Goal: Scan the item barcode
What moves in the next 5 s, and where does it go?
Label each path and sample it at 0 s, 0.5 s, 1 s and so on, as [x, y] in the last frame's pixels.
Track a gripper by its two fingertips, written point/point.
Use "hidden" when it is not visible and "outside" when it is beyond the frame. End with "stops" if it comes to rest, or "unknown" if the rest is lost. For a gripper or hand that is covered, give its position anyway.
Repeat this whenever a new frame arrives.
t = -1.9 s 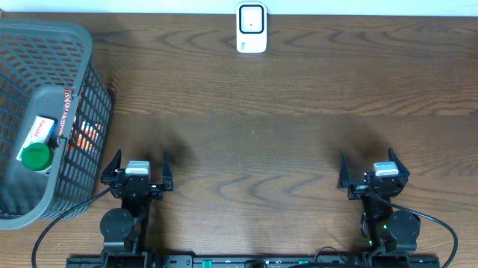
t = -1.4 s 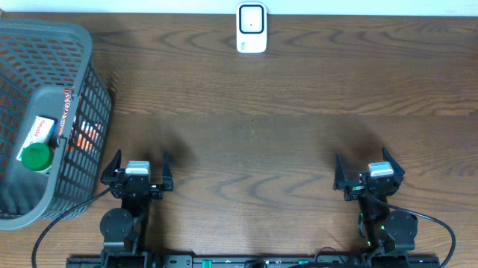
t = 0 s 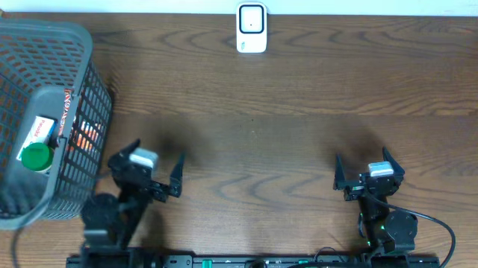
white jar with green lid: [39, 159] [39, 159] [39, 159] [39, 159] [39, 159] [39, 159] [39, 159] [38, 157] [65, 136] [110, 104] [219, 111]
robot's left gripper: [140, 140]/[182, 152] [133, 109]/[178, 121] outside/[41, 63] outside [12, 172]/[29, 133] [29, 173]/[45, 140] [39, 177]/[54, 145] [41, 173]/[52, 150] [12, 151]/[21, 120] [97, 111]/[109, 84] [202, 114]/[226, 101]

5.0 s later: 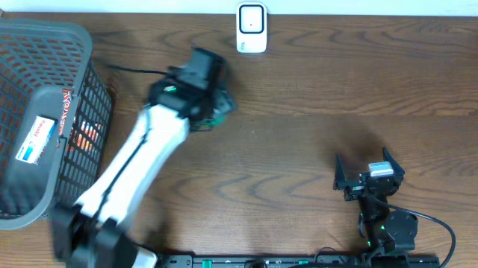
white jar with green lid: [219, 111] [240, 132] [252, 145] stops
white Panadol box: [36, 140] [36, 140] [36, 140] [36, 140] [36, 140] [36, 140] [36, 140] [36, 140] [36, 140] [37, 139] [44, 134]
robot's left gripper: [202, 114]/[226, 101] [234, 146]/[248, 125] [236, 150]/[247, 121] [220, 139]/[245, 111] [34, 118]/[58, 73] [4, 148]/[18, 106] [20, 145]/[52, 120] [11, 118]/[53, 116] [21, 122]/[59, 122] [27, 128]/[52, 128] [35, 130]/[54, 129]

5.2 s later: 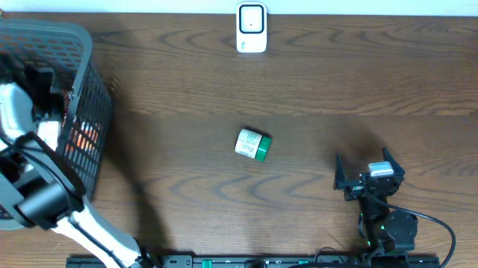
white Panadol box: [49, 130] [37, 88] hidden [171, 81] [188, 105] [199, 127] [191, 133] stops
robot's left gripper: [43, 114]/[62, 113] [4, 68]/[31, 69] [60, 41]/[88, 47] [179, 71]/[196, 82] [206, 101]/[220, 107] [185, 119]/[201, 112] [192, 130]/[212, 103] [98, 67]/[134, 40] outside [33, 105]/[69, 93] [50, 114]/[83, 104]

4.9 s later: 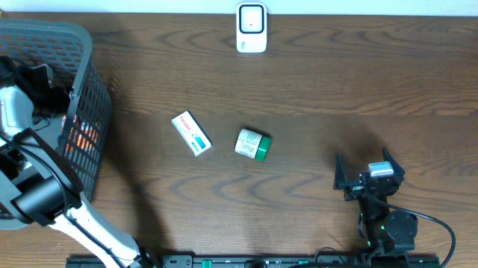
red Top chocolate bar: [66, 118] [50, 110] [31, 99] [68, 88] [196, 104] [276, 139] [298, 141] [295, 131] stops
robot's left gripper: [48, 112]/[81, 102] [62, 116]/[74, 112] [59, 119]/[69, 116] [6, 61]/[24, 57] [215, 88]/[225, 94] [285, 139]/[291, 147] [299, 127]/[309, 130] [283, 125]/[298, 110] [267, 92]/[299, 78] [69, 67]/[105, 38] [7, 122]/[26, 80]

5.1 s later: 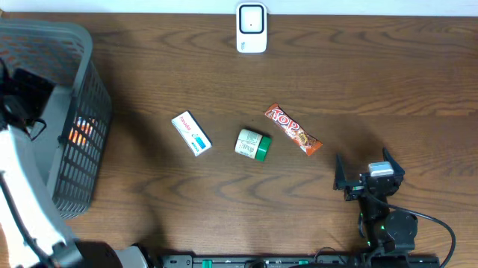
small orange packet: [81, 131] [81, 131] [81, 131] [81, 131] hidden [28, 137] hidden hidden hidden hidden hidden
robot's left gripper: [20, 126]/[39, 87] [65, 145]/[74, 111] [77, 147]/[84, 115] [85, 141]/[95, 111] [86, 140]/[93, 118] [28, 130]/[33, 100] [107, 134]/[128, 109] [171, 136]/[195, 119] [231, 147]/[238, 122] [238, 125]/[240, 101] [204, 123]/[201, 96]

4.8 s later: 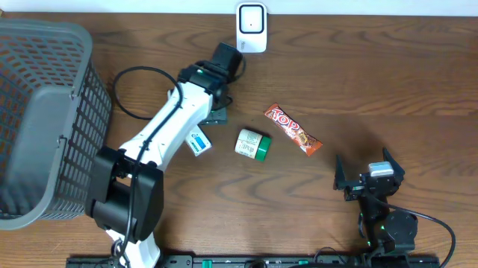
robot's left gripper: [212, 115]/[209, 89] [212, 130]/[210, 101] [189, 65]/[217, 36] outside/[38, 9] [22, 44]/[102, 44] [17, 82]/[89, 74] [26, 128]/[98, 120] [9, 162]/[85, 149] [10, 165]/[87, 152] [15, 165]/[90, 152] [17, 165]/[91, 153]
robot's right gripper: [338, 154]/[380, 148] [338, 154]/[380, 148] [338, 154]/[380, 148] [338, 154]/[380, 148] [328, 156]/[358, 153] [331, 158]/[359, 169] [297, 156]/[322, 163] [272, 156]/[306, 162] [250, 117]/[283, 135] [240, 131]/[272, 144] [238, 136]/[270, 147]

